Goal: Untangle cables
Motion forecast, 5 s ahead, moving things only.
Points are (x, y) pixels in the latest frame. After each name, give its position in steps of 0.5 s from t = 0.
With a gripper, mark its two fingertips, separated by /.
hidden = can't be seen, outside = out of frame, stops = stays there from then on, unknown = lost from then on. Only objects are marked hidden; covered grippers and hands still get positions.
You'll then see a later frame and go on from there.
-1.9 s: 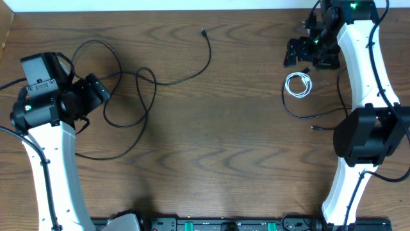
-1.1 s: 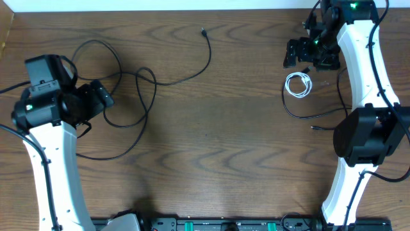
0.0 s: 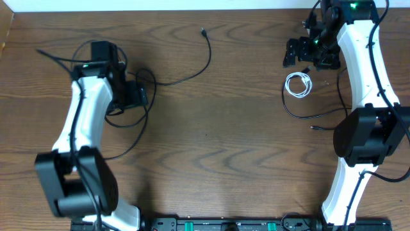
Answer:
long black cable: (131, 94) (131, 94) (131, 94) (131, 94) (127, 94) (117, 91) (107, 87) (104, 86) (103, 86) (102, 87) (74, 101)
robot's left gripper: (118, 107)/(145, 101) (130, 104)/(150, 102) (136, 107)/(152, 105) (140, 110)/(150, 109) (139, 105)/(140, 105) (100, 84)/(101, 83) (4, 73)/(5, 72) (60, 65)/(73, 57) (125, 56)/(137, 52) (126, 73)/(138, 67) (88, 91)/(99, 83)

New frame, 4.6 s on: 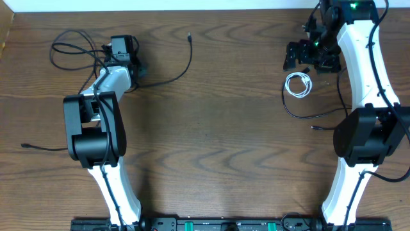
long black cable: (101, 87) (68, 104) (46, 120) (40, 136) (35, 146) stops
robot's left gripper: (124, 75)/(135, 69) (74, 97)/(84, 89) (38, 123)/(48, 112) (19, 148)/(28, 137) (19, 162)/(28, 149) outside (37, 91)/(56, 68) (184, 69)/(206, 66) (255, 83)/(276, 87) (284, 96)/(302, 101) (282, 100)/(297, 105)
robot's right gripper: (285, 68)/(315, 72) (285, 68)/(315, 72) (285, 68)/(315, 72) (283, 68)/(313, 72) (281, 67)/(311, 70) (281, 63)/(311, 66) (311, 48)/(345, 55) (365, 50)/(399, 66) (352, 49)/(386, 64) (345, 51)/(379, 64) (345, 52)/(379, 65)

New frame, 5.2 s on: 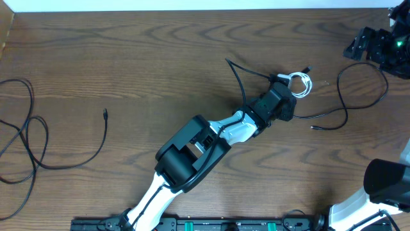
short black cable: (338, 97) (338, 97) (336, 98) (300, 95) (265, 91) (229, 87) (163, 51) (78, 64) (80, 71) (79, 78) (78, 81)
coiled white cable: (299, 85) (299, 85) (299, 85) (272, 91) (246, 97) (219, 103) (199, 103) stops
robot's left gripper: (283, 99)/(298, 103) (285, 96)/(295, 99) (285, 98)/(286, 99) (257, 77)/(258, 78) (253, 54)/(255, 54) (182, 7)/(183, 7) outside outside (28, 11)/outside (50, 52)/(73, 32) (122, 66)/(150, 56)
robot's right gripper: (345, 52)/(379, 65) (345, 52)/(379, 65) (345, 52)/(379, 65) (343, 52)/(377, 64) (319, 49)/(353, 57) (317, 52)/(350, 60) (317, 50)/(350, 58) (316, 50)/(349, 58) (303, 56)/(334, 63) (298, 59)/(329, 65) (299, 59)/(329, 65)

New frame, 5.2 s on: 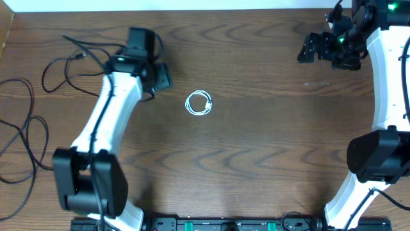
coiled white cable: (199, 103) (199, 103) (199, 103) hidden hidden hidden hidden (130, 49) stops
robot's left gripper: (148, 87)/(168, 82) (176, 95)/(194, 93) (186, 97)/(195, 97) (172, 46)/(173, 46) (135, 26)/(137, 26) (124, 37)/(147, 26) (112, 35)/(139, 23) (90, 79)/(125, 63) (92, 89)/(127, 73) stops
robot's right gripper: (299, 59)/(330, 65) (299, 59)/(330, 65) (299, 60)/(330, 66) (299, 62)/(330, 68) (299, 62)/(330, 68) (299, 62)/(330, 68) (299, 62)/(330, 68) (303, 59)/(334, 63) (305, 74)/(345, 73) (299, 78)/(339, 81) (287, 54)/(330, 48)

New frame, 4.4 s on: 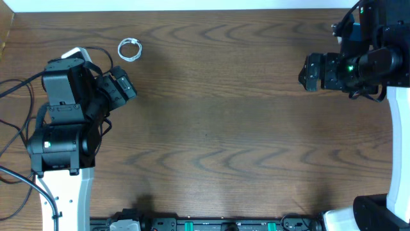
robot's left gripper: (92, 89)/(127, 73) (92, 89)/(127, 73) (93, 89)/(127, 74) (93, 89)/(127, 74) (93, 89)/(127, 74) (93, 89)/(127, 74) (93, 89)/(127, 74) (93, 89)/(127, 74) (94, 110)/(128, 97) (108, 128)/(141, 123) (111, 133)/(144, 129)
robot's right gripper: (300, 78)/(340, 81) (286, 62)/(328, 57) (304, 71)/(348, 62) (309, 124)/(350, 118) (298, 132)/(333, 126) stops

